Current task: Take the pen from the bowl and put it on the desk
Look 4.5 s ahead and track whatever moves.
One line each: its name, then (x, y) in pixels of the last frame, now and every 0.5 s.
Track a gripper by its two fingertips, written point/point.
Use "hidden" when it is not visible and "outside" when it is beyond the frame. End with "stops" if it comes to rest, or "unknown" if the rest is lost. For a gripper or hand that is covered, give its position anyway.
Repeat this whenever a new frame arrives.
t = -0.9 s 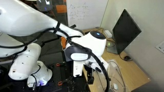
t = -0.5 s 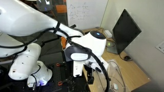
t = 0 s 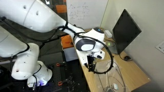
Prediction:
yellow pen: hidden hidden (92, 57) (92, 57) (92, 57) (92, 57) (92, 52) (86, 46) (82, 46) (80, 47)
black robot gripper: (88, 64)/(92, 72) (88, 59)/(93, 65) (88, 57)/(93, 60) (88, 57)/(92, 59) (89, 58)/(92, 59) (90, 57)/(92, 58) (91, 52)/(92, 53) (84, 47)/(86, 48) (80, 47)/(81, 47) (81, 46)/(86, 48)

